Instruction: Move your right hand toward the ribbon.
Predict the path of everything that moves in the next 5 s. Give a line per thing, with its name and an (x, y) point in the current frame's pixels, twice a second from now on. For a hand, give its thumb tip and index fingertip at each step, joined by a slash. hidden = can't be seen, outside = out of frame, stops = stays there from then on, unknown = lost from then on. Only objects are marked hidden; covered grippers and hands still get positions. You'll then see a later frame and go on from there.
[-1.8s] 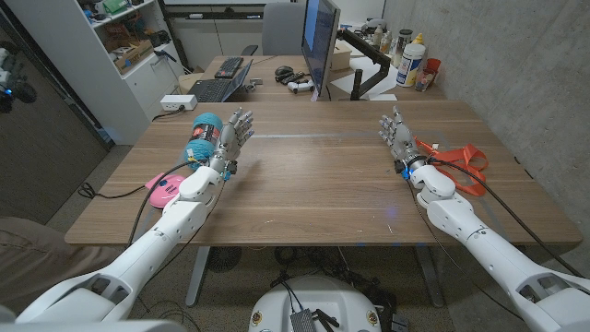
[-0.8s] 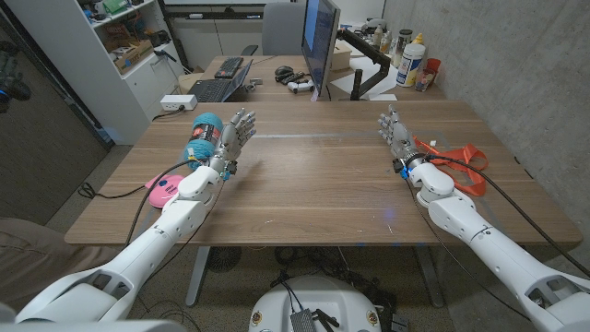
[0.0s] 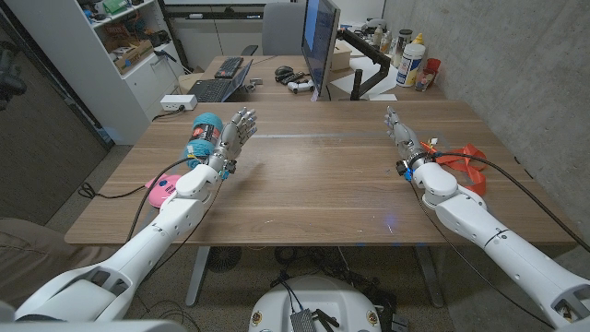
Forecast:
right robot hand: (389, 107)/(386, 115) (390, 108)/(390, 116) (391, 109)/(395, 117) (392, 111)/(399, 118) (395, 113)/(405, 120) (397, 117)/(410, 122) (396, 124)/(415, 125) (397, 131)/(420, 128) (399, 134)/(424, 129) (400, 138)/(426, 131) (402, 142)/(428, 134)
gloved human hand: (18, 67)/(15, 47) (20, 67)/(16, 46) (20, 66)/(16, 45) (21, 64)/(16, 44) (23, 62)/(17, 45) (26, 61)/(18, 45) (28, 59)/(18, 45) (30, 58)/(19, 44) (33, 58)/(20, 44) (36, 59)/(23, 46) (41, 61)/(28, 49)

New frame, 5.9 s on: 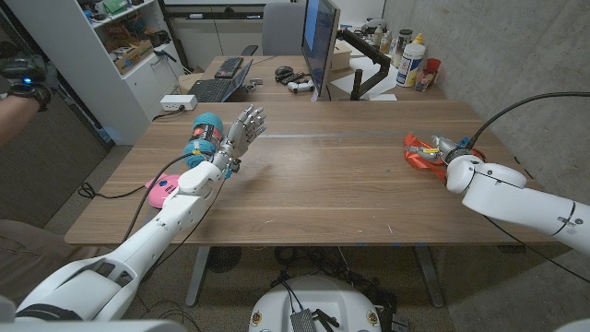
left robot hand: (253, 105)/(262, 109) (253, 106)/(263, 110) (254, 107)/(264, 112) (257, 108)/(267, 112) (259, 108)/(269, 113) (261, 111)/(271, 115) (262, 113)/(273, 117) stops
right robot hand: (406, 148)/(432, 137) (407, 150)/(434, 137) (409, 151)/(436, 137) (411, 153)/(436, 137) (415, 155)/(438, 137) (419, 158)/(441, 138) (422, 158)/(442, 137) (422, 159)/(442, 137) (419, 160)/(439, 139) stops
gloved human hand: (50, 65)/(37, 54) (52, 64)/(39, 54) (54, 63)/(41, 53) (58, 63)/(45, 54) (65, 62)/(51, 56) (70, 62)/(57, 57) (73, 63)/(60, 59) (74, 65)/(61, 60) stops

